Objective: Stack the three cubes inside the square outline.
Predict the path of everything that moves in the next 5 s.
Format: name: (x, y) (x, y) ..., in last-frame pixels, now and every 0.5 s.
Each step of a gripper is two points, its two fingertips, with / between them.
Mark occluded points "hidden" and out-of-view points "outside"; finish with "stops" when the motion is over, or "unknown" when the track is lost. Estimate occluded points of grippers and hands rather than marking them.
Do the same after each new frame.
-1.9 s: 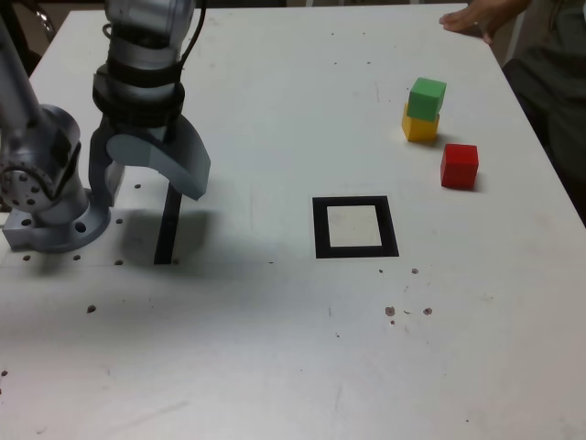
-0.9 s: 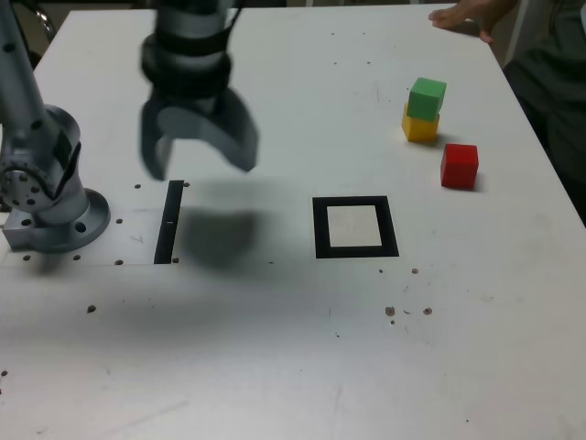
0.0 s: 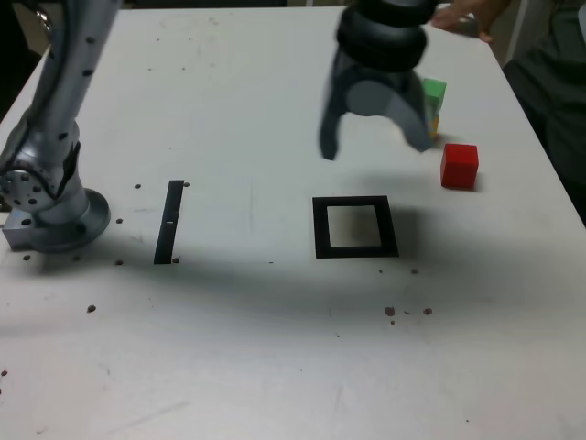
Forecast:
red cube: (460, 166) (460, 166) (460, 166) (460, 166) (461, 167) (460, 168) (423, 154) (372, 160) (348, 184) (351, 207) (353, 217)
gripper: (416, 169)/(336, 148) (506, 161)/(422, 150) (504, 175)/(428, 165) (481, 187)/(437, 181) (463, 181)/(445, 179) (462, 181)/(445, 179) (430, 169)/(412, 166) (386, 170)/(367, 169) (351, 198)/(333, 196) (357, 222)/(338, 220) (403, 237)/(336, 227)

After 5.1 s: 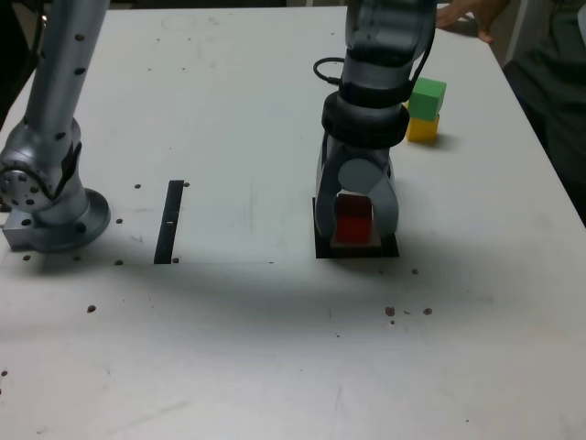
green cube: (427, 99) (427, 99) (427, 99) (427, 99) (427, 99) (427, 99) (418, 99) (367, 113) (336, 122) stops
gripper: (412, 238)/(333, 226) (406, 228)/(327, 217) (417, 160)/(339, 150) (486, 128)/(405, 119) (551, 99)/(466, 96) (565, 97)/(483, 100) (537, 110)/(461, 110) (504, 112)/(431, 108) (487, 122)/(415, 115) (467, 128)/(398, 120) (459, 142)/(399, 135)

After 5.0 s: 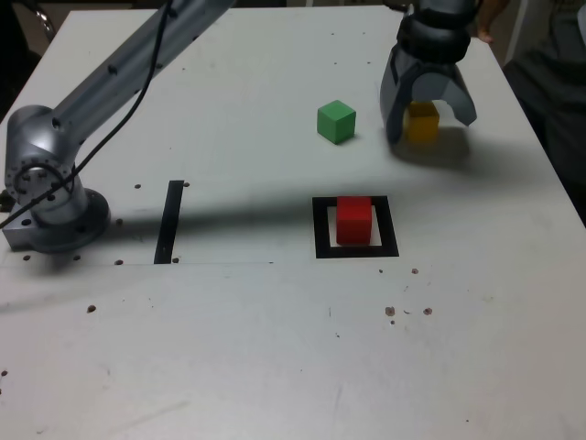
yellow cube: (421, 122) (421, 122) (416, 120) (407, 116) (388, 104) (364, 130) (359, 173) (357, 187) (357, 192) stops
gripper: (459, 142)/(399, 135) (418, 142)/(401, 141) (418, 141)/(403, 139) (413, 134)/(398, 132) (391, 128)/(374, 125) (369, 155)/(350, 153) (363, 197)/(344, 195) (363, 211)/(343, 208) (397, 221)/(341, 213) (420, 221)/(336, 208) (397, 175)/(315, 163)

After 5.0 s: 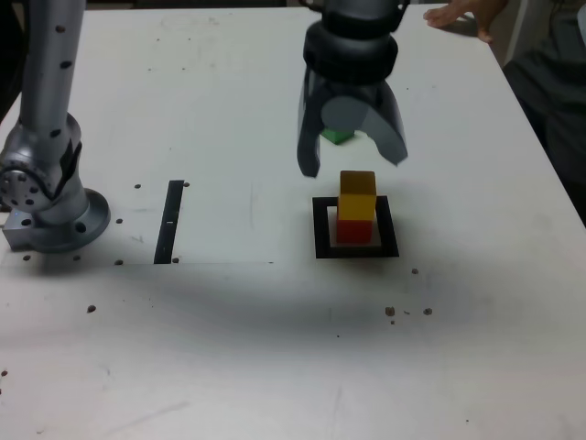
green cube: (336, 122) (336, 122) (336, 122) (336, 122) (336, 122) (336, 122) (336, 122) (336, 123) (333, 114) (343, 102) (349, 131)
gripper: (397, 175)/(315, 163) (373, 127)/(299, 118) (381, 114)/(316, 108) (381, 115)/(326, 119) (370, 124)/(318, 126) (358, 132)/(318, 133) (336, 136)/(323, 136) (337, 136)/(323, 136) (337, 128)/(323, 128) (347, 116)/(329, 115) (355, 146)/(334, 143)

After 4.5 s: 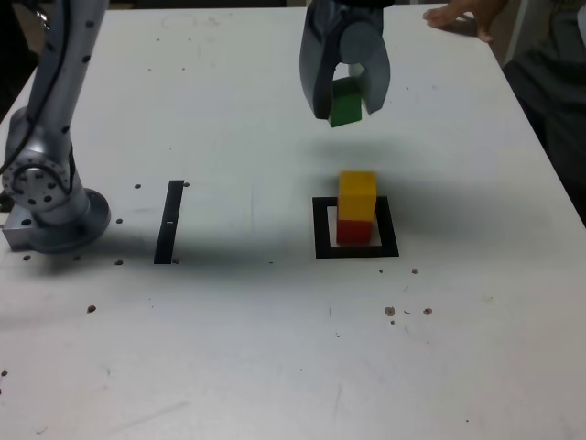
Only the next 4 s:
green cube: (343, 102) (349, 131) (355, 159) (361, 167) stops
gripper: (347, 116)/(329, 115) (355, 146)/(334, 143) (358, 175)/(336, 171) (421, 190)/(337, 174) (417, 193)/(331, 175) (375, 156)/(287, 139) (273, 159)/(188, 140) (213, 203)/(132, 185) (200, 223)/(120, 207)

